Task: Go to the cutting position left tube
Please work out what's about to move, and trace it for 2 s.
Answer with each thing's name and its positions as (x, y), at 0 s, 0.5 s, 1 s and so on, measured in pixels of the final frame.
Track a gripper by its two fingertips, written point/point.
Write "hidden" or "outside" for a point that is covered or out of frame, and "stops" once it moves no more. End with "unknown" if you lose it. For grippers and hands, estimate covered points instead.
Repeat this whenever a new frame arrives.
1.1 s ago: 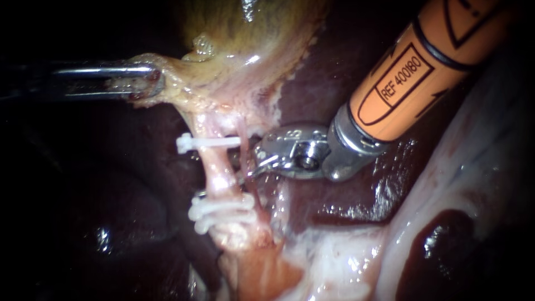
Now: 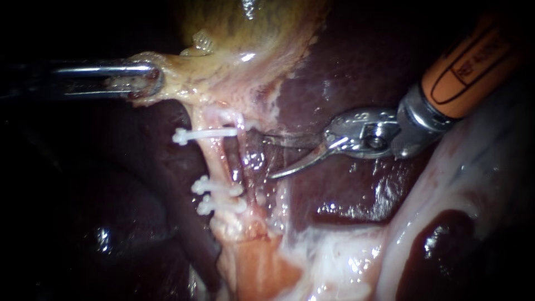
right gripper: (260, 134)/(271, 177) (260, 143)/(265, 184) (230, 157)/(233, 198) (201, 155)/(201, 193) (171, 153)/(169, 187)

